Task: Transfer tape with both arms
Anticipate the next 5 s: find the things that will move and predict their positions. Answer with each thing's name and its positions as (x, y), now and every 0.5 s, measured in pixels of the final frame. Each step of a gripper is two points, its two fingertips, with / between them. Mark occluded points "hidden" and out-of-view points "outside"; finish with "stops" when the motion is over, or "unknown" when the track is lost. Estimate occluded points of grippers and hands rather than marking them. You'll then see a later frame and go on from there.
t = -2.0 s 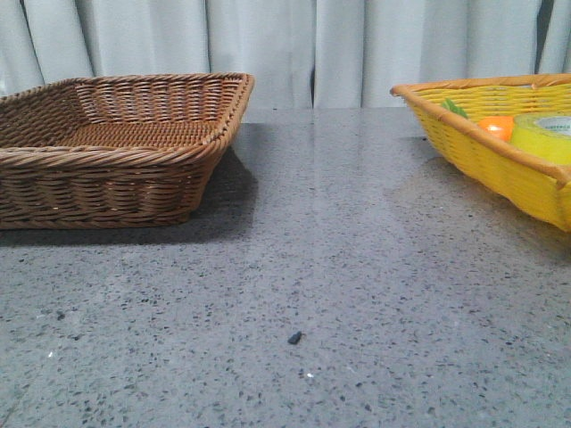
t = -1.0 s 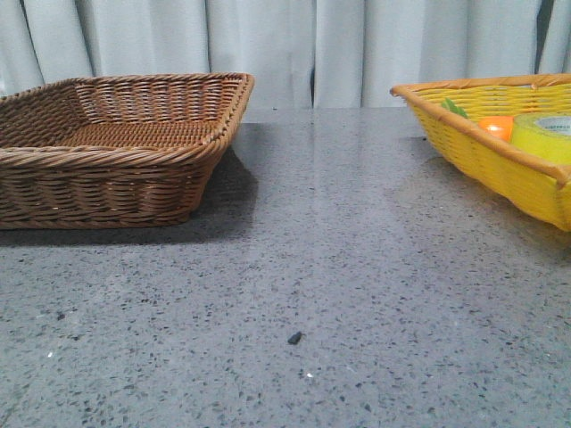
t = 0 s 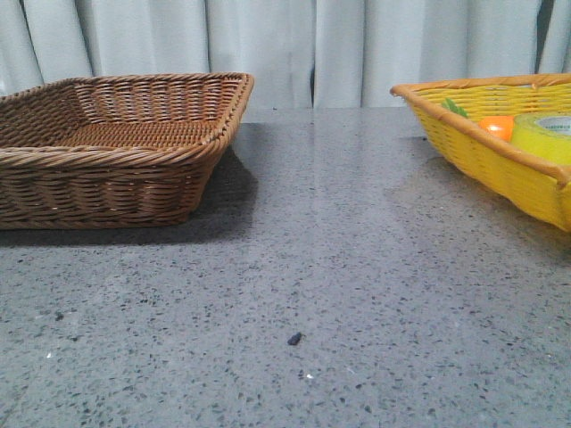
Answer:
yellow tape roll: (569, 144) (569, 144) (569, 144) (569, 144) (569, 144) (569, 144) (569, 144) (561, 139) (450, 87) (378, 131) (352, 189)
robot's right gripper: outside outside outside outside outside outside (548, 189)/outside (559, 180)/(569, 179) (429, 52)/(441, 52) (327, 187)/(339, 185) (309, 182)/(339, 176)

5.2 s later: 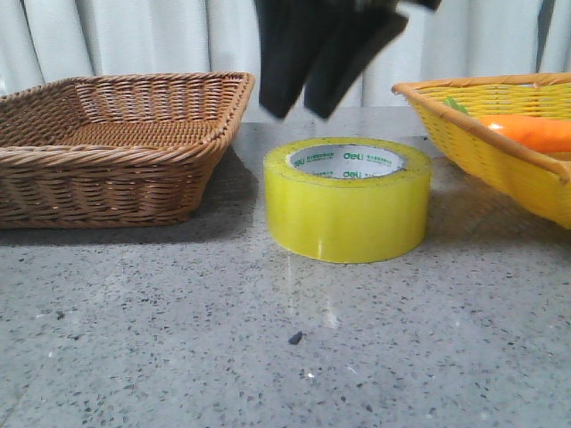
yellow tape roll: (346, 199) (346, 199) (346, 199) (346, 199) (347, 192) (223, 106) (68, 0) (89, 126) (95, 138) stops
robot's left gripper: outside outside (352, 99)/(420, 115) (393, 214)/(456, 248) (416, 230)/(438, 242) (401, 74)/(419, 81) (148, 15)/(163, 20) (168, 165)/(182, 169) (163, 142)/(194, 151) (86, 19)/(87, 19) outside
robot's right gripper: (316, 125)/(342, 122) outside outside stops

